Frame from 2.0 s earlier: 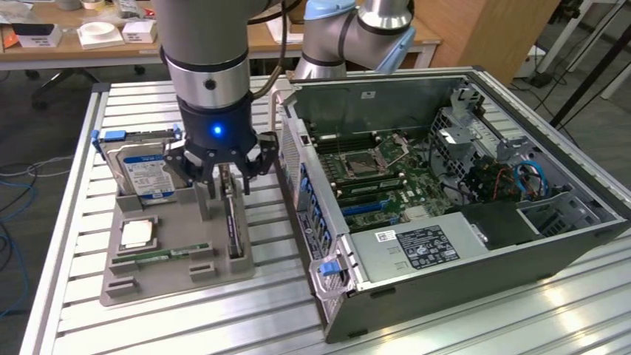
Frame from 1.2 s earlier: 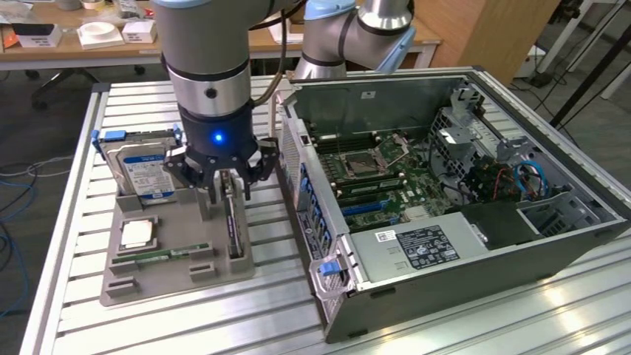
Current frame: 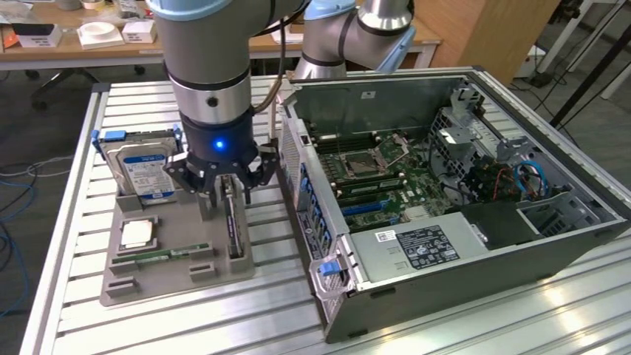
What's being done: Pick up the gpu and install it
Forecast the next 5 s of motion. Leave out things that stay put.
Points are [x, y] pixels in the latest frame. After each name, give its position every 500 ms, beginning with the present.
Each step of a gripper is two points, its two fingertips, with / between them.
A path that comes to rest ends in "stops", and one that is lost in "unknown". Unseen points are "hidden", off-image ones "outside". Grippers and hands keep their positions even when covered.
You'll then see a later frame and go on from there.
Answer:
gripper: [246, 201]/[216, 205] [247, 203]/[216, 206] [247, 204]/[217, 208] [247, 206]/[217, 209] [247, 207]/[217, 211] [247, 209]/[217, 212] [247, 209]/[217, 213] [245, 209]/[215, 213] stops

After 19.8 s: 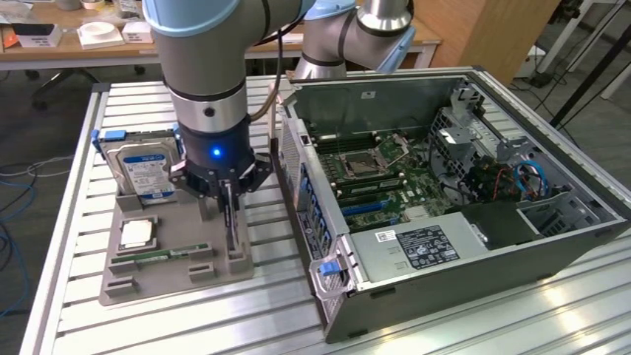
black graphics card: [229, 203] [229, 203] [229, 202] [228, 200] [228, 199] [227, 197] [227, 196] [227, 194] stops
gripper: [235, 207]/[224, 208] [235, 205]/[223, 207] [234, 204]/[223, 205] [234, 203]/[223, 204] [234, 201]/[223, 203] [234, 200]/[223, 201] [234, 198]/[222, 199] [233, 197]/[222, 198] stops

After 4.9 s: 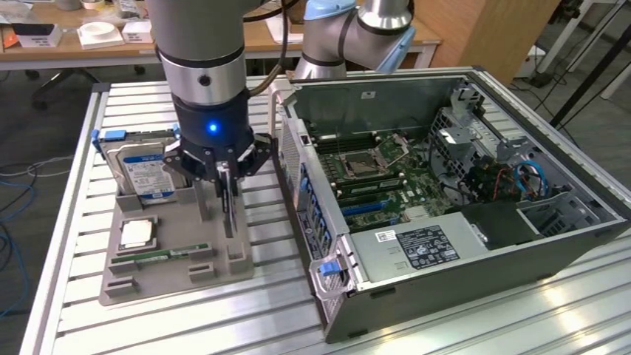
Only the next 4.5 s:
black graphics card: [226, 190] [226, 189] [225, 187] [225, 185] [224, 184] [224, 182] [224, 181] [224, 178] stops
gripper: [233, 192]/[221, 194] [233, 191]/[221, 192] [233, 189]/[221, 190] [232, 187]/[221, 188] [232, 185]/[220, 186] [232, 183]/[220, 185] [232, 182]/[220, 183] [232, 180]/[219, 181] stops

